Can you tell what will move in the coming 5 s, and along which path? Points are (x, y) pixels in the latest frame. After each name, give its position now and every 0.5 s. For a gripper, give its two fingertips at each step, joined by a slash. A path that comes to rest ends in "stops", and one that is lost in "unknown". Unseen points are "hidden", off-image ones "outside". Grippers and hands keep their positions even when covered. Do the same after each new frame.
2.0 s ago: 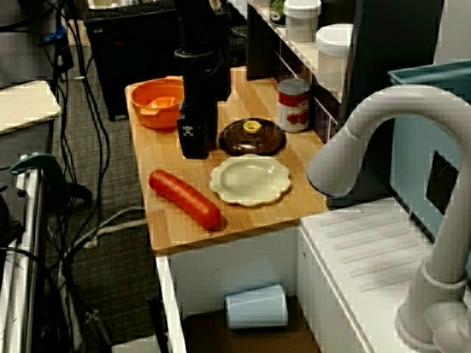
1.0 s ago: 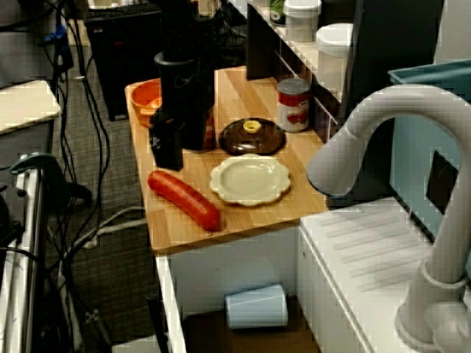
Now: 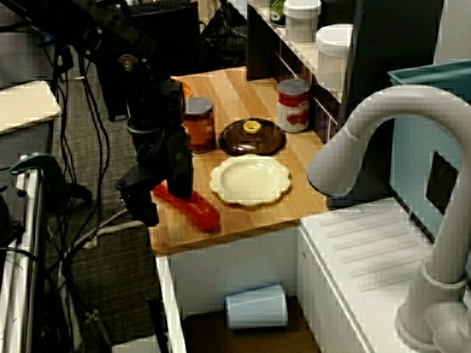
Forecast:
red sausage: (183, 201) (186, 199) (187, 199) (186, 199) (185, 199) (184, 200) (179, 200) (186, 179) (208, 162) (222, 169) (227, 174)
black robot gripper: (149, 223)/(182, 196) (147, 214)/(178, 189) (151, 209)/(182, 184) (163, 204)/(192, 180) (171, 207)/(199, 183) (173, 220)/(200, 194) (173, 218)/(191, 199) (182, 195)/(195, 180) (203, 178)/(214, 163) (211, 184)/(223, 167) (204, 190)/(221, 169)

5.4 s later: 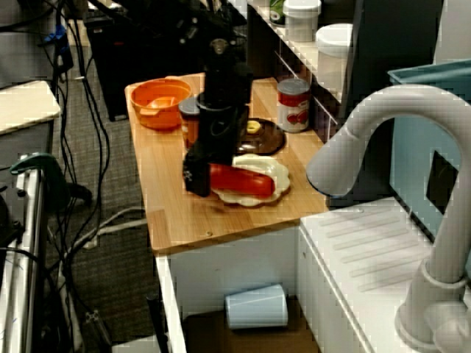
red sausage: (231, 179) (229, 176) (245, 168) (253, 166) (249, 168) (260, 162) (258, 164) (258, 163) (259, 163) (260, 163) (256, 165)
orange-labelled can: (197, 124) (195, 123) (191, 121) (188, 118) stops
black robot gripper: (199, 194)/(219, 171) (189, 173)/(208, 152) (192, 159)/(206, 142) (187, 145)/(200, 132) (189, 130)/(197, 117) (201, 128)/(202, 112) (225, 135)/(224, 115) (234, 122)/(233, 106) (236, 118)/(236, 103) (243, 125)/(242, 111) (250, 140)/(249, 124)

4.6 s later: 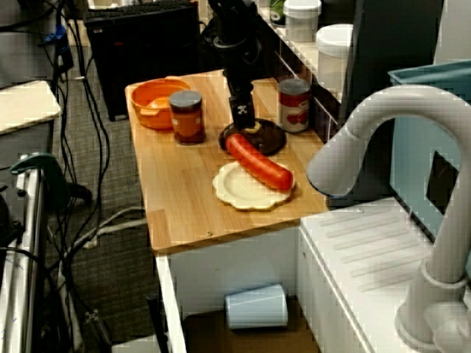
red sausage: (260, 163) (256, 165) (254, 166) (255, 166) (256, 165) (259, 163) (250, 168) (252, 168) (260, 163) (257, 165) (252, 168)
dark lid with yellow knob: (252, 137) (252, 137) (252, 137) (252, 137) (253, 137) (252, 135) (241, 126) (231, 102) (217, 73) (196, 63) (176, 69)
black robot gripper: (245, 128)/(244, 113) (250, 140)/(249, 124) (251, 140)/(250, 125) (251, 142)/(250, 128) (252, 140)/(251, 128) (250, 135)/(249, 125) (238, 121)/(238, 113) (227, 96)/(228, 88) (213, 66)/(216, 60) (189, 56)/(194, 50) (168, 62)/(174, 55)

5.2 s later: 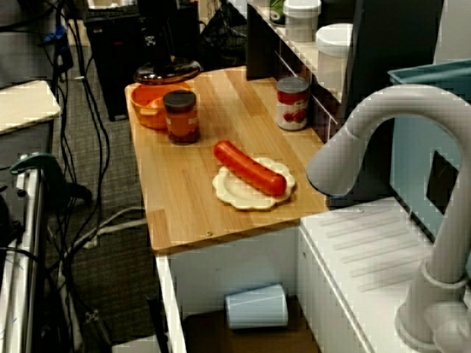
dark lid with yellow knob: (169, 71) (155, 74) (145, 78) (146, 80) (150, 80) (153, 80) (156, 81) (159, 86) (161, 91) stops
black robot gripper: (160, 65)/(166, 58) (146, 68)/(153, 61) (135, 73)/(144, 65) (137, 76)/(146, 68) (141, 76)/(149, 68) (144, 76)/(152, 68) (148, 78)/(155, 69) (150, 83)/(157, 74) (153, 89)/(159, 78) (149, 83)/(157, 73) (145, 77)/(155, 67)

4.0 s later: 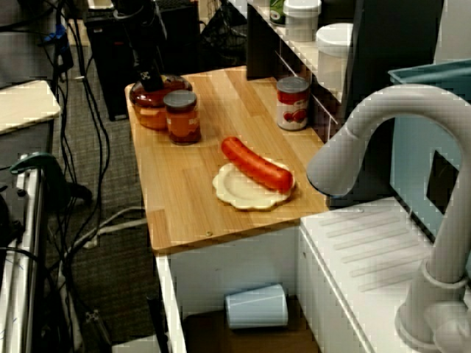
dark lid with yellow knob: (161, 91) (161, 91) (161, 91) (161, 90) (161, 90) (161, 90) (161, 90) (162, 90) (168, 90) (173, 89) (178, 88)
orange pot: (161, 103) (161, 103) (161, 103) (161, 103) (161, 103) (161, 103) (161, 103) (162, 103) (168, 102) (173, 101) (179, 101)
black robot gripper: (153, 89)/(159, 78) (149, 83)/(157, 73) (145, 77)/(155, 67) (141, 72)/(153, 62) (128, 69)/(144, 59) (113, 78)/(134, 65) (110, 84)/(131, 70) (108, 91)/(130, 76) (119, 100)/(139, 84) (130, 109)/(147, 93) (141, 118)/(156, 101)

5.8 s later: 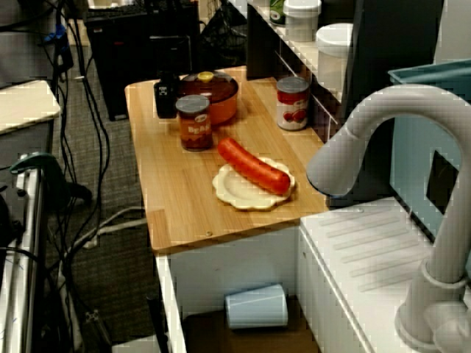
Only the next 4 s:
black robot gripper: (167, 117)/(180, 100) (154, 110)/(162, 94) (149, 96)/(152, 81) (154, 87)/(155, 73) (162, 76)/(161, 65) (171, 77)/(169, 66) (180, 77)/(177, 67) (189, 78)/(185, 67) (197, 76)/(191, 71)

